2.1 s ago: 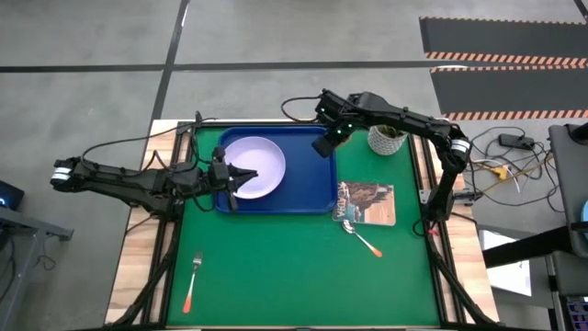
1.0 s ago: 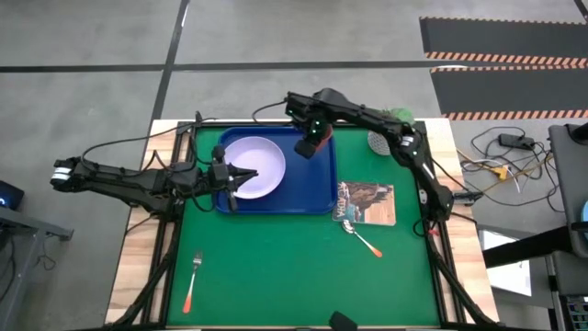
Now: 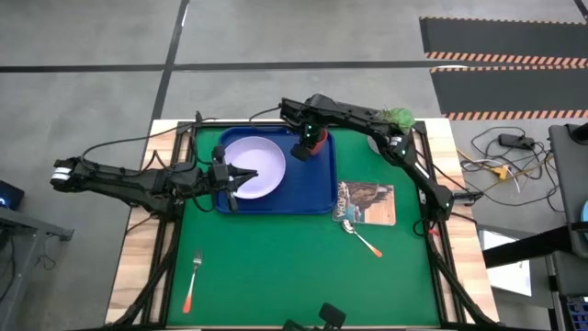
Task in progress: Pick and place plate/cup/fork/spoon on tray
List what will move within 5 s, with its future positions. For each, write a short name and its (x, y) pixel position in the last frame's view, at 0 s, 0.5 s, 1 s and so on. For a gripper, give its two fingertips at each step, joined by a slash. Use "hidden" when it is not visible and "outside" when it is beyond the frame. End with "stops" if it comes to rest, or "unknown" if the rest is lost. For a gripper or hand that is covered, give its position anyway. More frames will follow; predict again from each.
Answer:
robot's right gripper: (309, 146)/(309, 146) (310, 144)/(310, 144) (308, 144)/(308, 144) (308, 144)/(308, 144) (308, 145)/(309, 143) (306, 144)/(309, 140) (307, 137)/(310, 133) (312, 148)/(314, 144) (312, 169)/(314, 165) (311, 206)/(312, 201) (333, 230)/(334, 225)

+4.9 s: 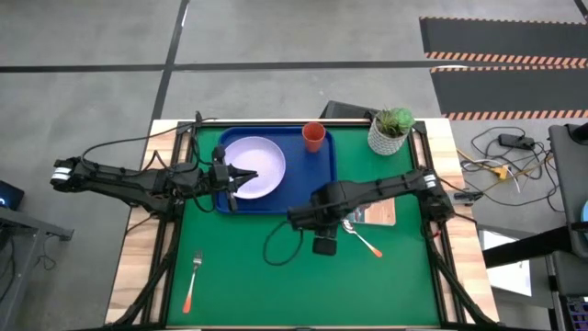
spoon with orange handle: (361, 238) (361, 238) (361, 238) (361, 238) (361, 238) (361, 238) (352, 234) (327, 221) (309, 202) (307, 185) (310, 181)
robot's left gripper: (257, 173)/(257, 173) (257, 173)/(257, 173) (257, 173)/(257, 173) (257, 173)/(257, 173) (257, 173)/(257, 173) (257, 173)/(257, 173) (257, 173)/(257, 174) (259, 177)/(259, 177) (269, 180)/(269, 180) (267, 173)/(267, 173) (255, 161)/(255, 161)
robot's right gripper: (326, 229)/(326, 224) (349, 229)/(351, 224) (363, 229)/(366, 225) (355, 238)/(359, 234) (357, 243)/(361, 237) (357, 242)/(359, 240) (356, 243)/(356, 243) (317, 218)/(317, 218) (297, 198)/(297, 197) (305, 179)/(305, 179) (306, 176)/(306, 176)

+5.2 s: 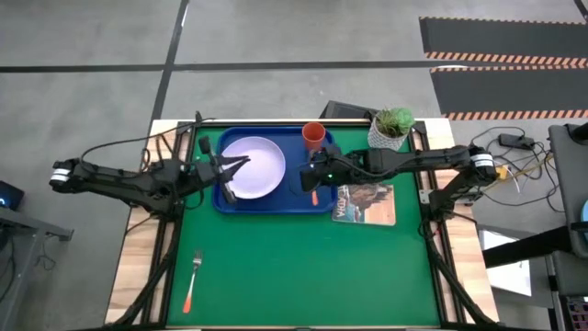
robot's left gripper: (249, 157)/(249, 157) (236, 151)/(236, 151) stops
robot's right gripper: (311, 176)/(312, 176) (310, 173)/(310, 173) (311, 173)/(311, 173) (315, 180)/(316, 180) (315, 177)/(315, 177) (316, 178)/(316, 178) (317, 177)/(317, 177) (317, 176)/(319, 175) (314, 174)/(318, 173) (306, 165)/(307, 165) (308, 164)/(308, 164)

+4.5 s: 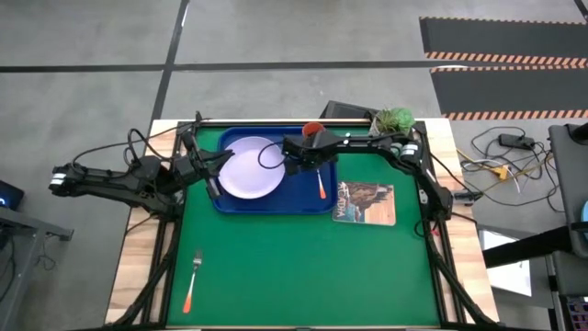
robot's left gripper: (233, 151)/(233, 151) (233, 151)/(233, 151) (233, 151)/(233, 151) (233, 151)/(233, 151) (235, 153)/(235, 153) (244, 164)/(244, 164) (258, 178)/(258, 178) (269, 187)/(269, 187) (272, 197)/(272, 197) (271, 248)/(271, 248) (222, 274)/(222, 274)
robot's right gripper: (306, 165)/(307, 165) (308, 164)/(308, 164) (310, 165)/(310, 165) (310, 165)/(310, 165) (304, 185)/(304, 185) (309, 199)/(309, 199) (309, 197)/(309, 197) (316, 185)/(316, 185) (323, 176)/(323, 176) (329, 177)/(329, 177) (329, 177)/(329, 177)

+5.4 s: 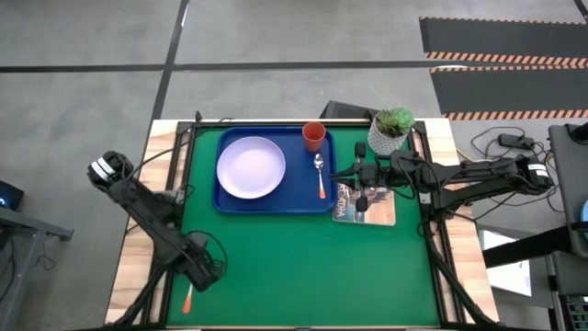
robot's right gripper: (329, 177)/(329, 177) (329, 178)/(329, 178) (329, 178)/(329, 178) (329, 178)/(329, 178) (340, 178)/(340, 177) (354, 177)/(354, 177) stops

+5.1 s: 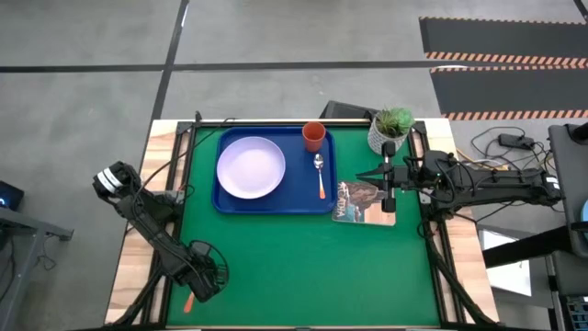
fork with orange handle: (197, 282) (197, 282) (198, 281) (199, 280) (201, 280) (214, 269) (243, 242) (271, 206) (278, 191) (282, 188) (287, 185)
robot's left gripper: (198, 274)/(206, 275) (200, 274)/(204, 275) (202, 274)/(202, 274) (201, 268)/(207, 270) (202, 267)/(202, 268) (208, 265)/(208, 265) (255, 230)/(255, 230) (282, 193)/(282, 193) (290, 175)/(290, 175) (293, 171)/(293, 171) (296, 168)/(296, 168)
robot's right gripper: (356, 177)/(356, 177) (356, 177)/(356, 177) (356, 177)/(356, 177) (356, 177)/(356, 177) (356, 177)/(356, 177) (356, 177)/(356, 177) (356, 177)/(356, 177) (356, 175)/(356, 175) (337, 172)/(337, 167) (319, 170)/(320, 161) (303, 169)/(305, 158)

